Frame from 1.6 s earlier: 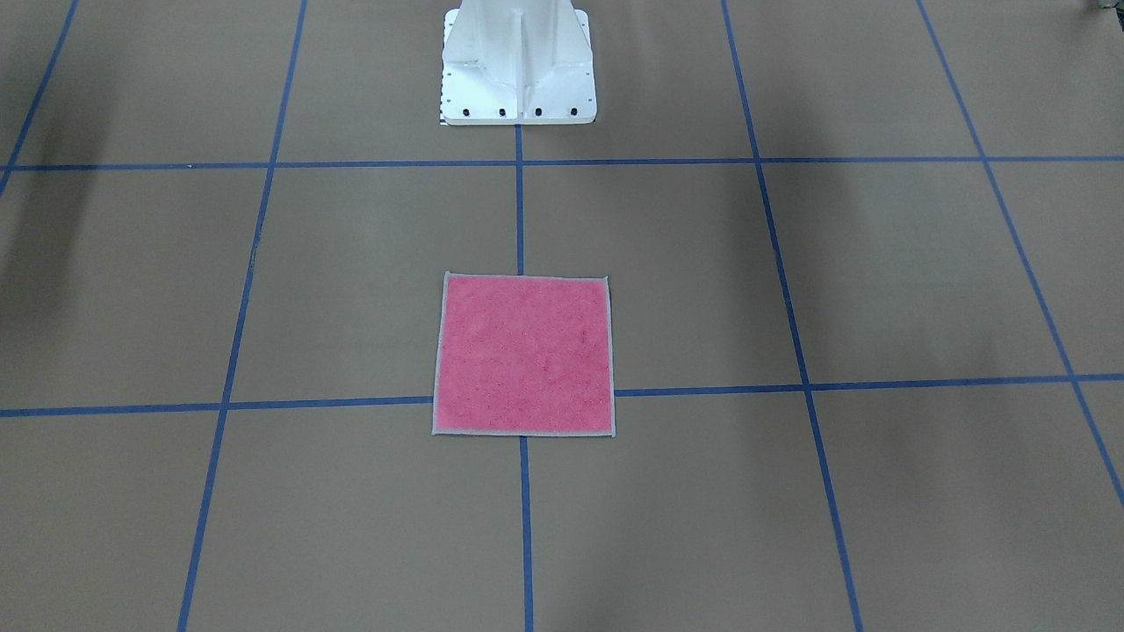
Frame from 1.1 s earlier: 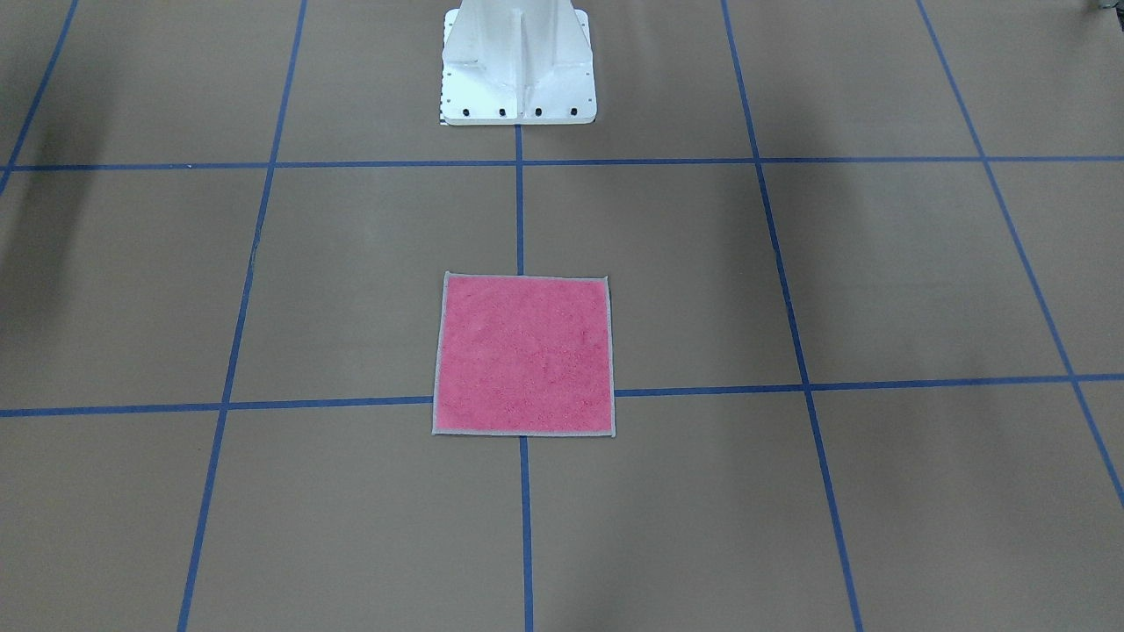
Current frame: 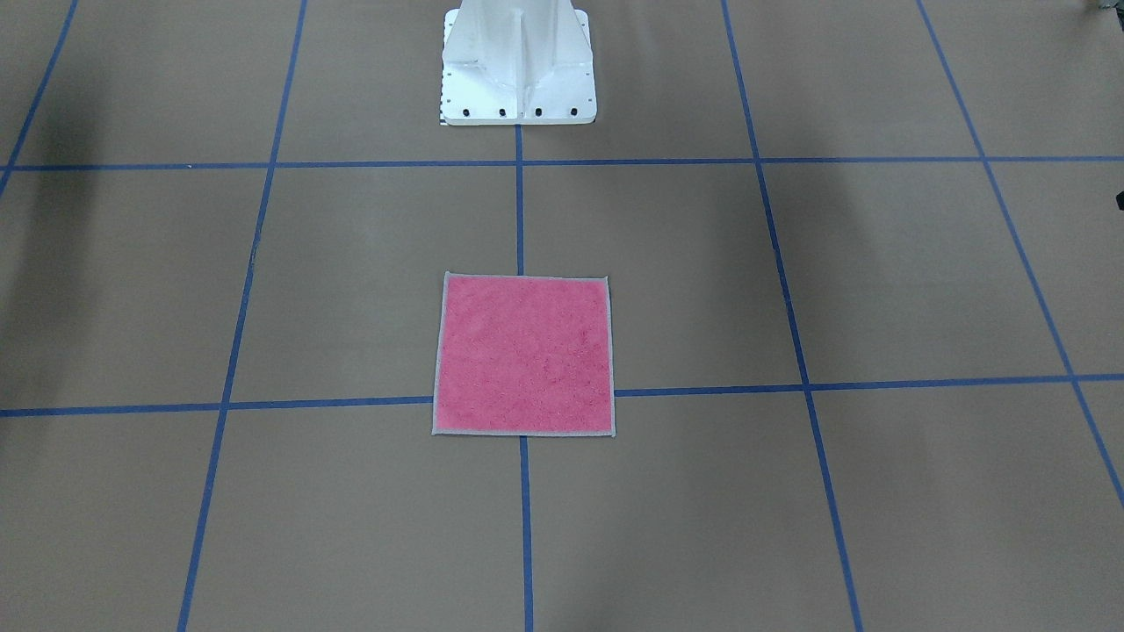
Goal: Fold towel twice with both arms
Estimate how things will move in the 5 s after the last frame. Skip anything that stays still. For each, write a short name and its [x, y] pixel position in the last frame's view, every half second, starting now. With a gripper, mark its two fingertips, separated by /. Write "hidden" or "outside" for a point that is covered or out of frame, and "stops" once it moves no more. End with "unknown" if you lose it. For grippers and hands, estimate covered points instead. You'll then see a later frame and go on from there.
robot's left gripper: outside/[1121, 206] [1054, 254]/[992, 239] [932, 256]/[880, 252] [828, 262]/[778, 266] [733, 270]/[687, 279] [662, 287]/[619, 297] [634, 291]/[593, 301] [623, 293]/[588, 301] [612, 292]/[587, 298] [605, 285]/[581, 289] [603, 286]/[589, 288]
robot's right gripper: outside [43, 250]/outside [176, 273]/[126, 267] [296, 277]/[257, 260] [379, 276]/[345, 251] [432, 265]/[399, 240] [462, 252]/[432, 234] stops

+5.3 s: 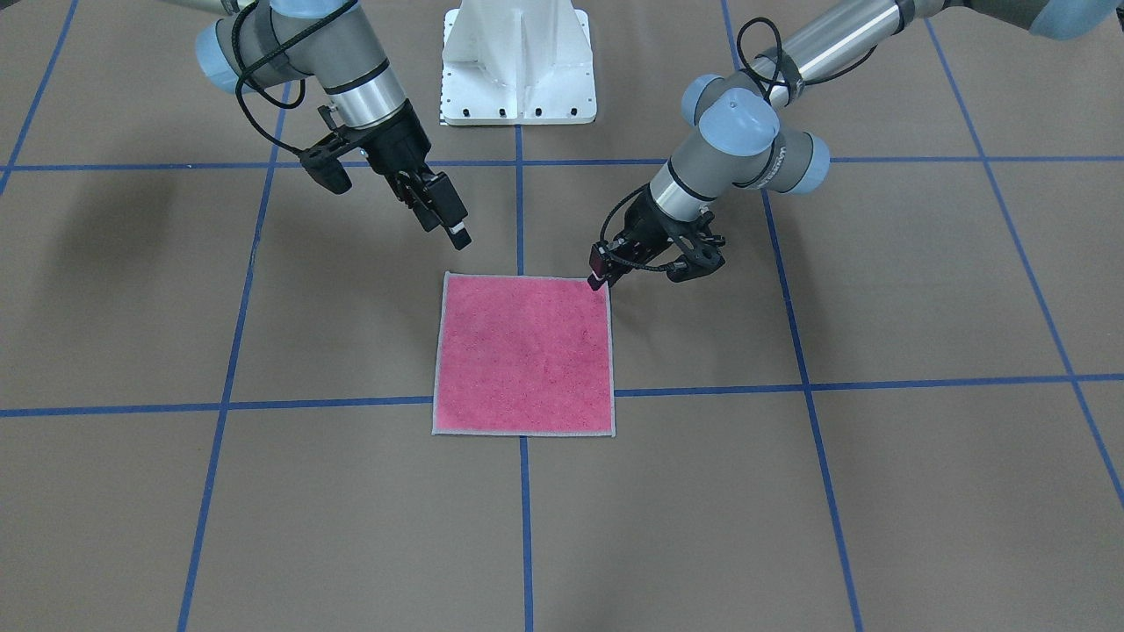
robot's left gripper: [602, 286]/[593, 288] [596, 285]/[596, 285] [594, 284]/[594, 284] [594, 283]/[594, 283] [594, 283]/[594, 283] [594, 283]/[594, 283] [593, 283]/[593, 283] [593, 283]/[593, 283] [593, 283]/[593, 283] [593, 282]/[592, 282] [589, 264]/[589, 264]
robot's right gripper: [463, 248]/[434, 232] [454, 249]/[424, 231] [450, 251]/[420, 232] [457, 264]/[435, 250] [456, 278]/[436, 264] [455, 287]/[435, 273] [455, 286]/[439, 275] [455, 287]/[439, 275] [452, 284]/[443, 278] [446, 279]/[446, 279] [441, 257]/[440, 257]

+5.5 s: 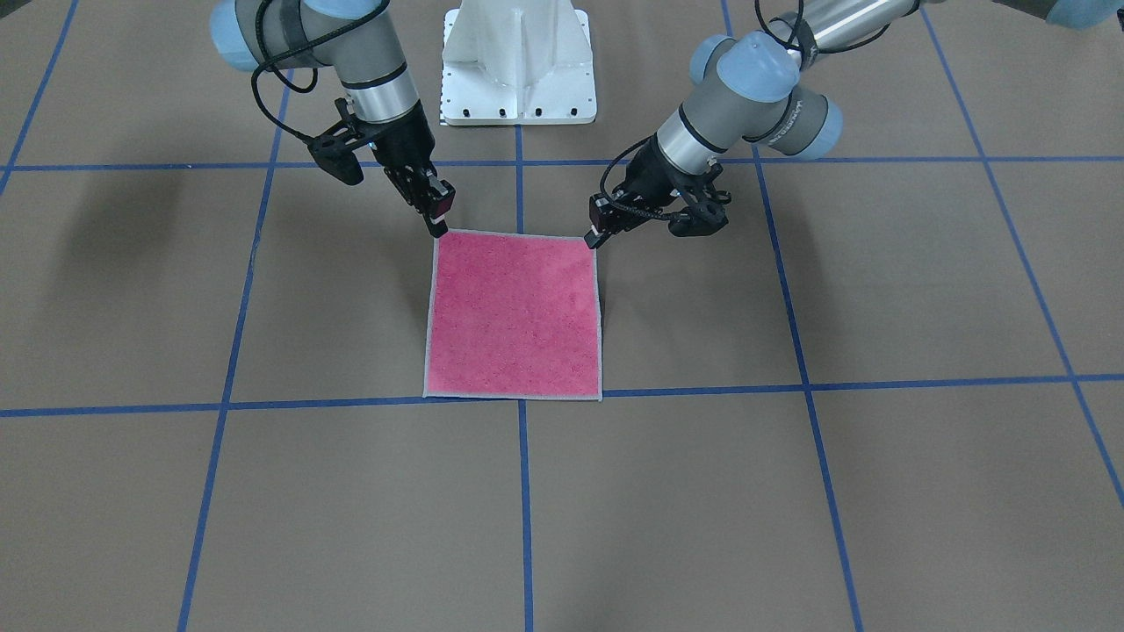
pink and grey towel: [515, 316] [513, 322] [512, 328] [511, 334] [509, 343] [510, 349] [511, 353] stops
robot's left gripper: [588, 247]/[588, 247] [589, 250]/[589, 250] [594, 262]/[593, 262] [588, 287]/[588, 287] [584, 311]/[584, 311] [590, 321]/[590, 321] [599, 331]/[599, 331] [593, 339]/[593, 339] [592, 345]/[592, 345] [595, 349]/[595, 349] [606, 359]/[596, 364]
robot's right gripper: [439, 236]/[439, 236] [434, 245]/[434, 245] [426, 260]/[426, 260] [422, 275]/[422, 275] [416, 292]/[415, 292] [424, 308]/[424, 308] [418, 316]/[418, 316] [424, 322]/[423, 321] [431, 332]/[431, 332] [428, 337]/[428, 337] [419, 355]/[410, 348]

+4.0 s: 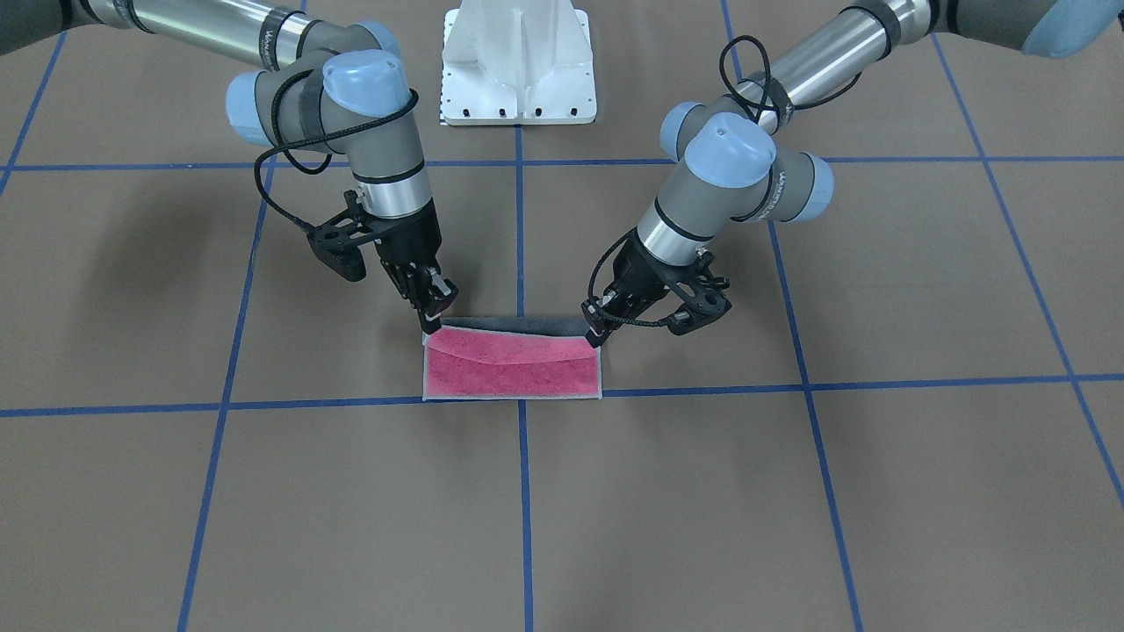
robot's left gripper: [592, 345]/[592, 345] [595, 349]/[595, 349] [604, 359]/[596, 362] [623, 366]/[595, 379] [625, 347]/[580, 363] [648, 331]/[597, 337] [693, 324]/[642, 324] [724, 321]/[673, 314] [719, 324]/[668, 318] [684, 348]/[630, 342] [667, 365]/[613, 359]
robot's right gripper: [431, 332]/[431, 332] [428, 337]/[428, 337] [419, 352]/[413, 348] [423, 371]/[386, 342] [434, 360]/[388, 333] [440, 336]/[384, 323] [440, 319]/[384, 321] [446, 338]/[395, 345] [430, 361]/[381, 363] [348, 384]/[292, 387] [253, 394]/[187, 401]

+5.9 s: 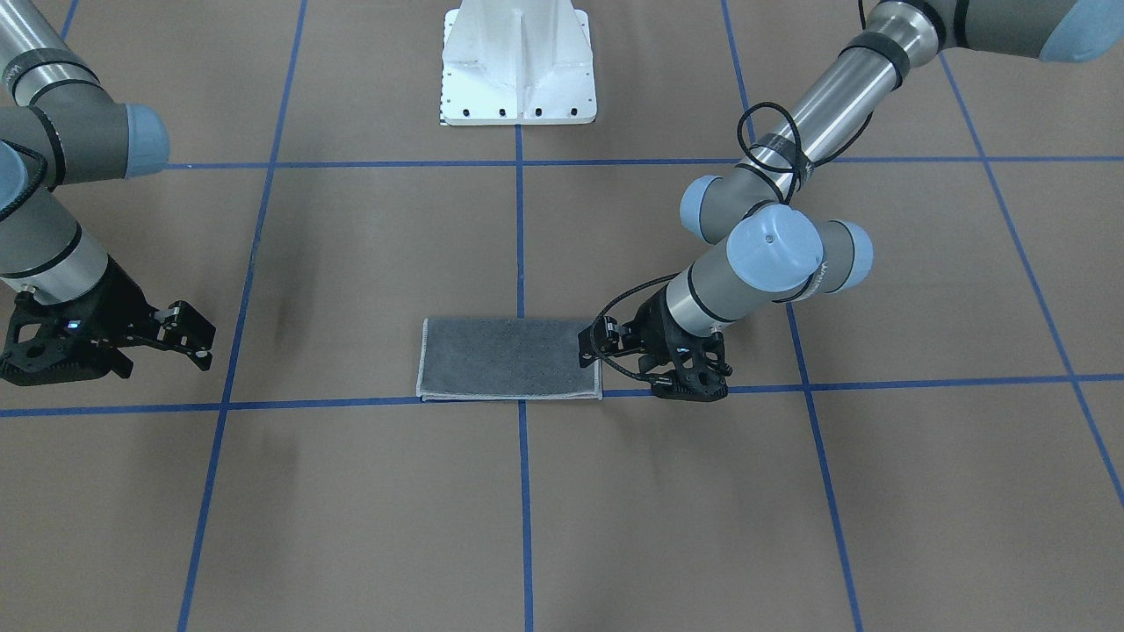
robot's left gripper: [637, 369]/[583, 362] [619, 368]/[569, 362] [608, 366]/[571, 362] [610, 368]/[575, 364] [606, 367]/[574, 364] stops

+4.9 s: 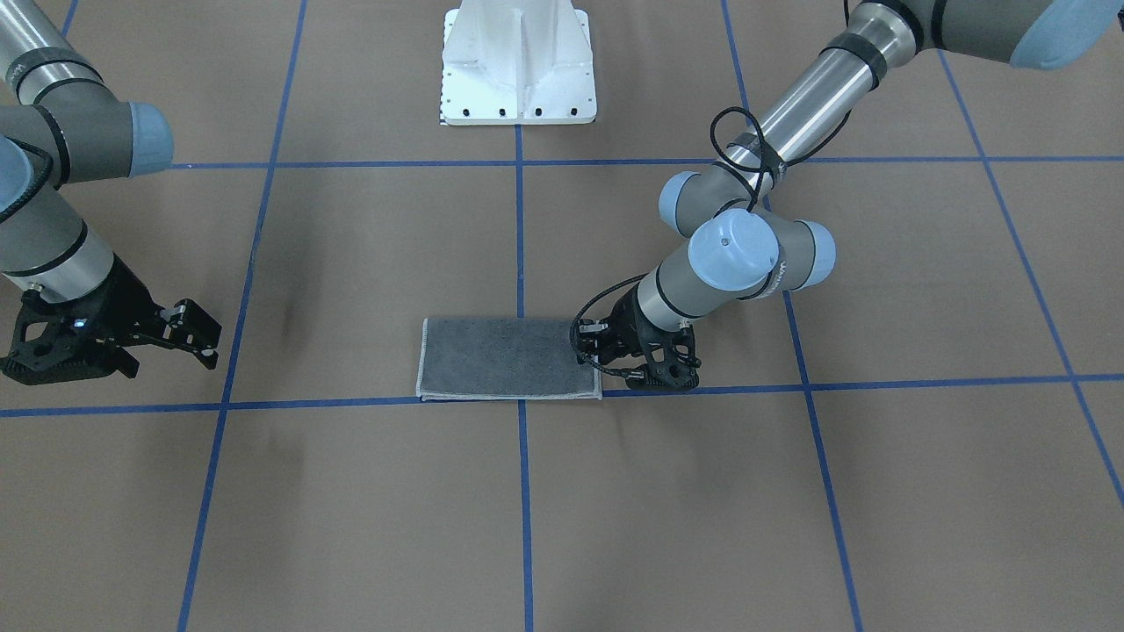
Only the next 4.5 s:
robot's left gripper: [601, 361]/[576, 359] [593, 361]/[580, 360] [589, 360]/[581, 360] [590, 359]/[578, 358] [612, 355]/[566, 352] [632, 327]/[591, 332] [630, 334]/[600, 350] [618, 333]/[592, 351] [603, 323]/[578, 340] [597, 324]/[577, 337]

